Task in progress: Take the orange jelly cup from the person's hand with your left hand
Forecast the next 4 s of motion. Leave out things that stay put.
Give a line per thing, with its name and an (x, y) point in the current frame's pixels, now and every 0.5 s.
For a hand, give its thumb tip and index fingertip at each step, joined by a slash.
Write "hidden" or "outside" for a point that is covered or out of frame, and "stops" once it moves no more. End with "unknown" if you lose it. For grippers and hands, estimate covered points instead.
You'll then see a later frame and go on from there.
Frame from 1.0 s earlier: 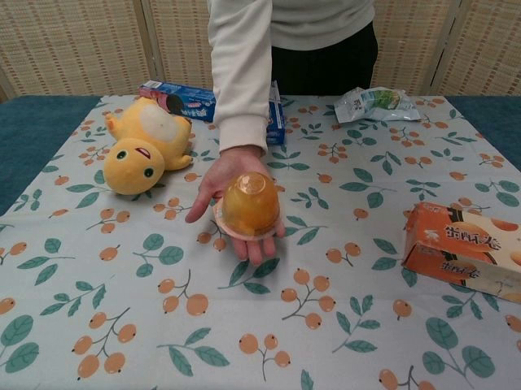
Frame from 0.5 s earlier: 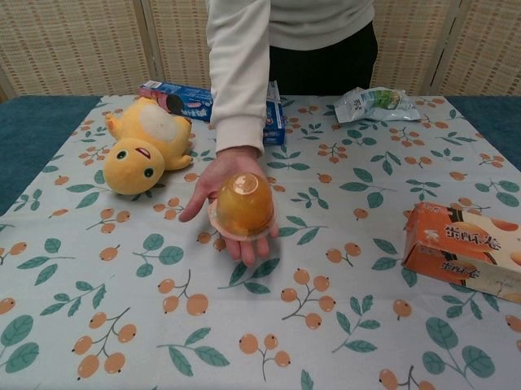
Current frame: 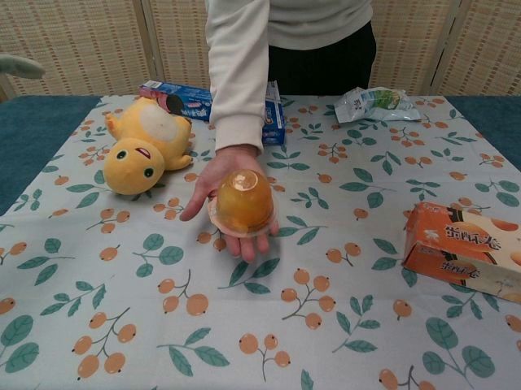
orange jelly cup: (243, 204) (244, 202) (245, 200) (247, 199) (234, 183) (154, 181) (118, 228) (110, 250) (110, 250)
left robot hand: (0, 179)/(45, 72) (121, 198)/(191, 113) (195, 210)/(263, 145) (224, 220)/(277, 178) (220, 208)/(264, 166) (139, 207)/(182, 165) (99, 251)/(147, 212) (71, 252)/(130, 195) outside
human hand on the right: (182, 219)/(235, 255) (182, 219)/(236, 253) (181, 219)/(236, 252) (182, 219)/(240, 251) (183, 215)/(243, 243) (187, 212)/(248, 238) (185, 210)/(245, 237) stops

